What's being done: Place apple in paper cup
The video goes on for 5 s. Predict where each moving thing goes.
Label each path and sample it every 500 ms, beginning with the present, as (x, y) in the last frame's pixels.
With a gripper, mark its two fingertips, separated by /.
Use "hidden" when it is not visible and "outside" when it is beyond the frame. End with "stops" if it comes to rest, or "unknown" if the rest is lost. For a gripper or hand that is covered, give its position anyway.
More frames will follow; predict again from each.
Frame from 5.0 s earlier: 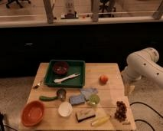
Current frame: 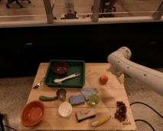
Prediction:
robot's right gripper: (121, 84)/(108, 72) (121, 83)/(107, 73) (120, 82)/(106, 73) (120, 81)/(105, 73) (119, 80)/(104, 74) (119, 79)/(103, 74) (118, 79)/(102, 75) (117, 79)/(101, 76) (115, 81)/(100, 76) (113, 82)/(99, 77) (113, 82)/(98, 77)

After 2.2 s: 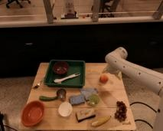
red apple: (104, 79) (104, 79) (104, 79) (104, 79) (104, 79) (104, 79) (104, 79) (103, 79) (102, 79) (101, 79) (100, 79)
robot's right gripper: (119, 80)/(104, 74) (119, 79)/(103, 75) (118, 79)/(102, 75) (116, 80)/(100, 76) (114, 81)/(99, 76) (113, 82)/(99, 77) (112, 83)/(98, 77) (109, 83)/(100, 80) (104, 81)/(103, 80) (104, 79)/(103, 78) (103, 77)/(103, 77)

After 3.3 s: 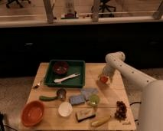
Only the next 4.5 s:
red apple: (104, 79) (103, 79) (102, 79) (100, 79) (99, 79) (98, 79) (97, 79) (96, 79) (95, 79) (94, 79)
robot's right gripper: (111, 83)/(98, 78) (106, 82)/(102, 81) (104, 80)/(103, 79) (104, 78)/(103, 78) (103, 77)/(102, 76) (102, 77)/(101, 77) (101, 78)/(100, 78) (99, 79)/(98, 79) (96, 80)/(95, 79) (92, 81)/(91, 81)

